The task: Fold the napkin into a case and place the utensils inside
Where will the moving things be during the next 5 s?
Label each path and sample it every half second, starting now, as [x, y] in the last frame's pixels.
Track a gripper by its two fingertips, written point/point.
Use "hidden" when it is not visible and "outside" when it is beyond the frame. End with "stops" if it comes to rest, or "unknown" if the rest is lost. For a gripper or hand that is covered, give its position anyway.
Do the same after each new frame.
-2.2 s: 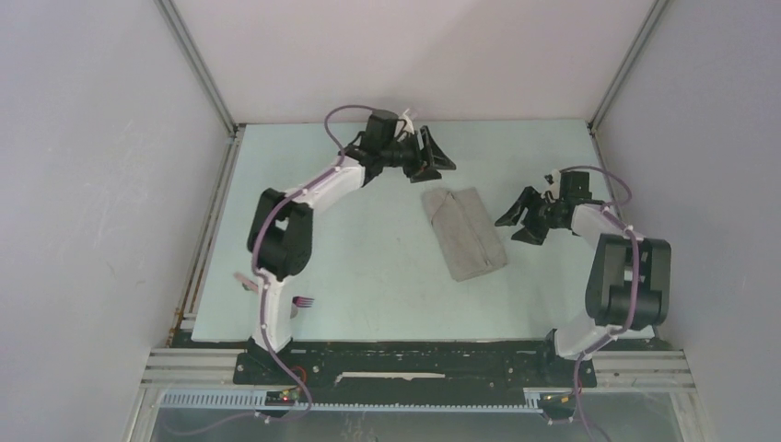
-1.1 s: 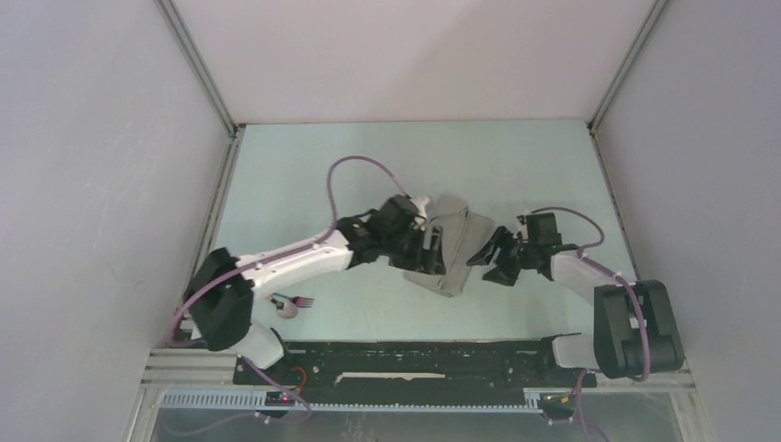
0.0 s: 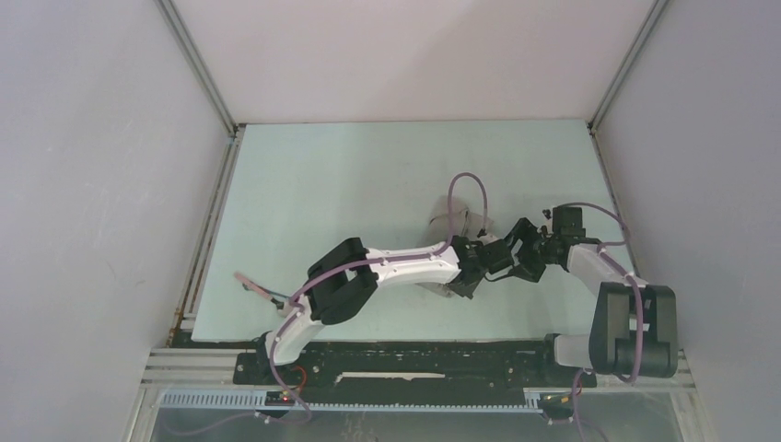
grey cloth napkin: [450, 245] [449, 250] [448, 253] [448, 256] [449, 257] [444, 258] [440, 257] [434, 256] stops
robot's left gripper: [456, 288]/[456, 288] [458, 284]/[458, 284] [458, 291]/[458, 291] [467, 293]/[467, 293] [468, 296]/[468, 296] [460, 293]/[460, 293] [445, 292]/[445, 292] [434, 291]/[438, 292] [415, 275]/[440, 278] [424, 273]/[442, 274] [425, 271]/[425, 271]
robot's right gripper: [490, 253]/[508, 271] [473, 240]/[483, 258] [474, 239]/[478, 248] [479, 235]/[482, 240] [480, 236]/[480, 236] [466, 230]/[466, 230] [450, 229]/[450, 229] [437, 230]/[437, 230] [434, 232]/[434, 232] [431, 232]/[431, 232] [427, 232]/[427, 232]

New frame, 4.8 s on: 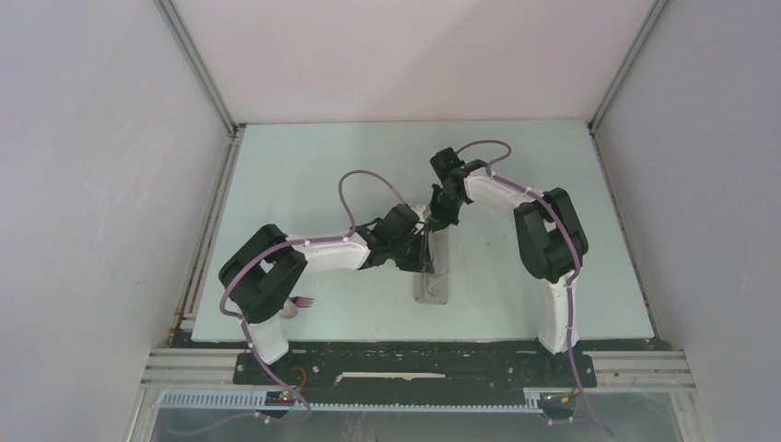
grey cloth napkin: [431, 256] [427, 258] [427, 258] [427, 258] [427, 258] [427, 258] [428, 258] [441, 262] stops
robot's left gripper: [430, 269]/[433, 269] [422, 271]/[422, 271] [422, 271]/[422, 271] [423, 272]/[423, 272] [423, 272]/[423, 272] [423, 273]/[424, 273] [406, 273]/[424, 271] [443, 290]/[455, 285] [386, 274]/[400, 267] [373, 277]/[391, 272] [373, 278]/[390, 273]
robot's right gripper: [429, 231]/[429, 231] [414, 227]/[429, 232] [423, 218]/[443, 226] [419, 225]/[437, 230] [415, 219]/[430, 222] [414, 219]/[426, 220] [410, 220]/[428, 222] [429, 224]/[448, 228] [425, 236]/[438, 233] [417, 235]/[430, 229] [414, 238]/[426, 232]

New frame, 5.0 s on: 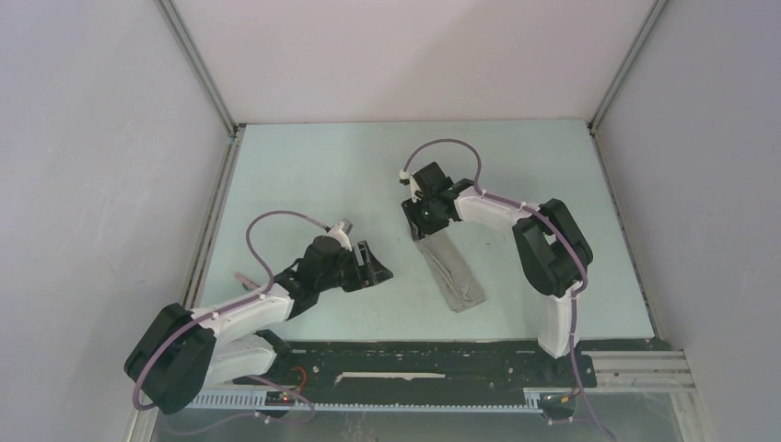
robot's left gripper: [373, 278]/[390, 273] [374, 274]/[392, 269] [393, 248]/[406, 247] [417, 240]/[426, 241] [413, 239]/[421, 241] [418, 237]/[418, 237] [419, 240]/[419, 240] [414, 242]/[414, 242] [410, 242]/[410, 242] [410, 241]/[410, 241] [399, 242]/[399, 242]
robot's right gripper: [414, 238]/[426, 232] [417, 239]/[421, 236] [419, 233]/[419, 233] [429, 235]/[429, 235] [427, 232]/[427, 232] [427, 233]/[427, 233] [426, 243]/[426, 243] [417, 240]/[417, 240] [413, 240]/[416, 242] [414, 238]/[416, 239] [400, 240]/[400, 240]

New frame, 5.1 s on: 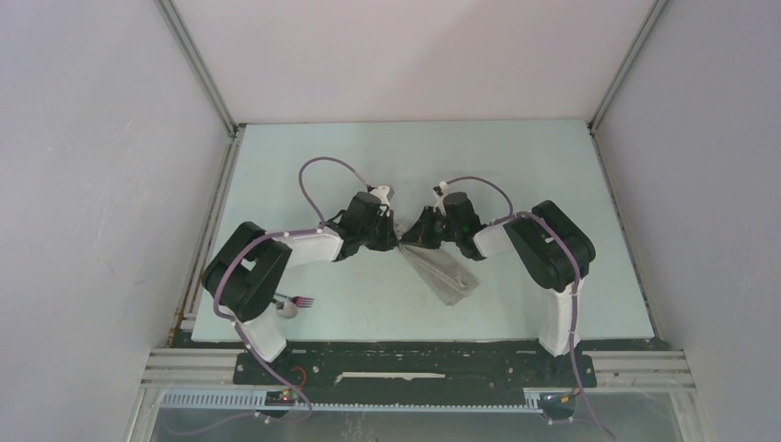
grey cloth napkin: [436, 266] [434, 267] [431, 268] [429, 269] [424, 271] [423, 271] [422, 272] [420, 273] [418, 274] [417, 275] [410, 274]
robot's left gripper: [399, 242]/[399, 242] [397, 244]/[397, 244] [395, 247]/[395, 247] [388, 243]/[388, 243] [387, 245]/[387, 245] [369, 245]/[381, 243] [377, 243]/[386, 243] [376, 245]/[377, 245] stops
robot's right gripper: [400, 240]/[401, 240] [403, 236]/[409, 238] [393, 240]/[393, 240] [397, 240]/[397, 240] [383, 246]/[383, 246] [384, 247]/[384, 247] [384, 247]/[384, 247] [384, 247]/[384, 247] [378, 254]/[378, 254] [379, 253]/[381, 254] [368, 257]/[368, 257]

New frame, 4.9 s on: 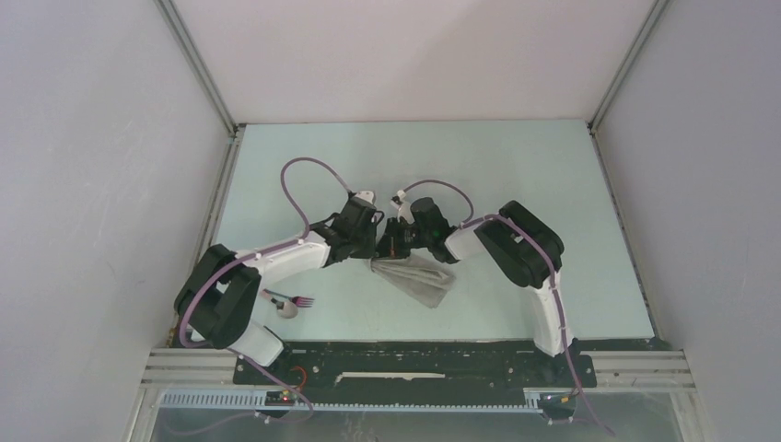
grey cloth napkin: [410, 274] [411, 275] [409, 273] [408, 271] [407, 271] [405, 272] [403, 274] [399, 274] [396, 275] [395, 276] [387, 278]
robot's left gripper: [373, 250]/[373, 250] [372, 252]/[372, 252] [361, 245]/[379, 243] [372, 293]/[380, 289] [388, 289]/[392, 285] [395, 285]/[396, 285] [383, 290]/[389, 285] [388, 255]/[388, 255] [385, 267]/[385, 267] [383, 267]/[383, 267] [335, 234]/[345, 227]
robot's right gripper: [369, 257]/[369, 257] [384, 257]/[390, 258] [413, 264]/[426, 255] [415, 275]/[427, 259] [418, 278]/[426, 265] [414, 277]/[414, 277] [407, 287]/[407, 287] [406, 288]/[408, 286] [392, 293]/[401, 276] [400, 289]/[405, 279] [398, 286]/[398, 286]

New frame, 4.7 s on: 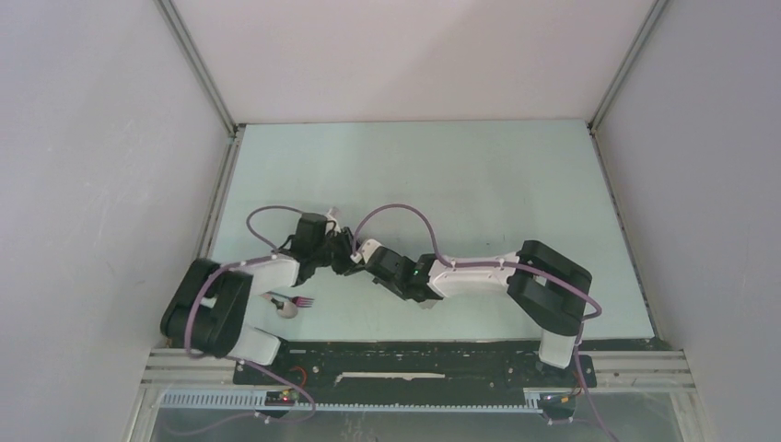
grey cloth napkin: [394, 276] [380, 281] [396, 277] [403, 273] [403, 271] [402, 270] [412, 256] [427, 236] [433, 229] [452, 220] [470, 204]
robot's left gripper: [371, 264]/[376, 260] [318, 219]/[329, 213] [352, 247]/[363, 242] [390, 240]/[394, 237] [387, 238]/[394, 233] [386, 233]/[394, 228] [377, 218]/[389, 214] [371, 223]/[385, 218] [390, 231]/[403, 226] [425, 246]/[436, 242] [460, 218]/[472, 213]
robot's right gripper: [404, 280]/[404, 280] [385, 283]/[385, 283] [412, 279]/[413, 280] [405, 272]/[414, 270] [418, 300]/[429, 298] [413, 311]/[423, 310] [407, 311]/[418, 310] [451, 250]/[463, 256] [459, 214]/[471, 221] [463, 215]/[471, 224] [503, 187]/[516, 199]

